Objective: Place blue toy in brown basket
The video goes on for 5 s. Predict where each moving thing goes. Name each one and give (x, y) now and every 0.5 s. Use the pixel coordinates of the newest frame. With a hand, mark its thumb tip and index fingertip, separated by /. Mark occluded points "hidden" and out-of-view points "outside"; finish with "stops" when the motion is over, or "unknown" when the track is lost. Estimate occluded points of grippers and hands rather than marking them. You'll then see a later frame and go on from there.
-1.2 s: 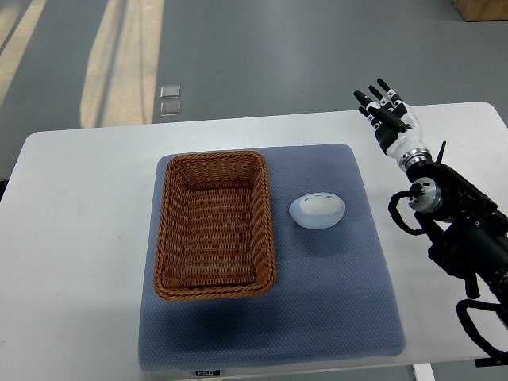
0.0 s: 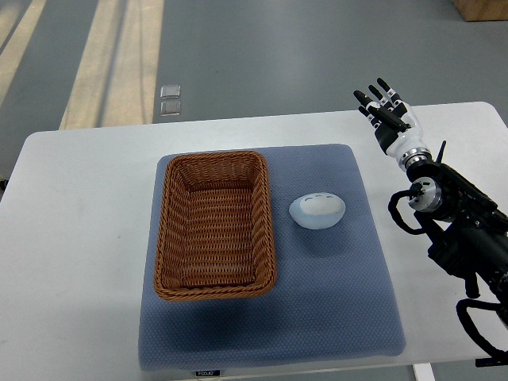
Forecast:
light blue plush toy: (317, 210) (317, 210) (317, 210) (317, 210) (317, 210) (317, 210) (319, 213) (318, 197) (315, 167) (236, 155) (202, 206)
white and black robot hand: (356, 93)/(379, 79) (364, 82)/(387, 58) (368, 96)/(372, 51) (364, 152)/(329, 102) (339, 191)/(290, 152) (327, 220)/(281, 185) (327, 231)/(292, 204) (320, 209)/(294, 188) (310, 173)/(292, 152) (229, 159)/(212, 138) (195, 210)/(179, 188)

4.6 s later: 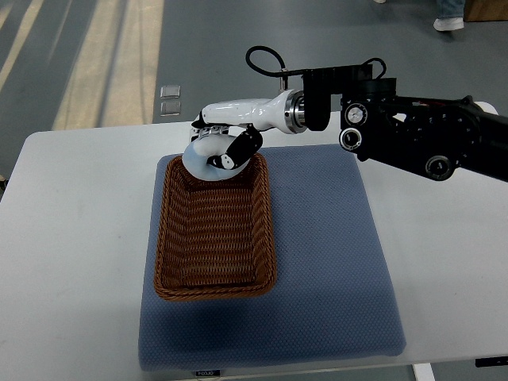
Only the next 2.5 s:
light blue plush toy: (216, 157) (198, 218) (193, 228) (194, 230) (195, 232) (195, 234)
white and black robot hand: (210, 161)/(192, 139) (191, 222)/(176, 200) (199, 244)/(164, 202) (243, 183)/(229, 148) (287, 121)/(294, 93) (322, 73)/(346, 50)

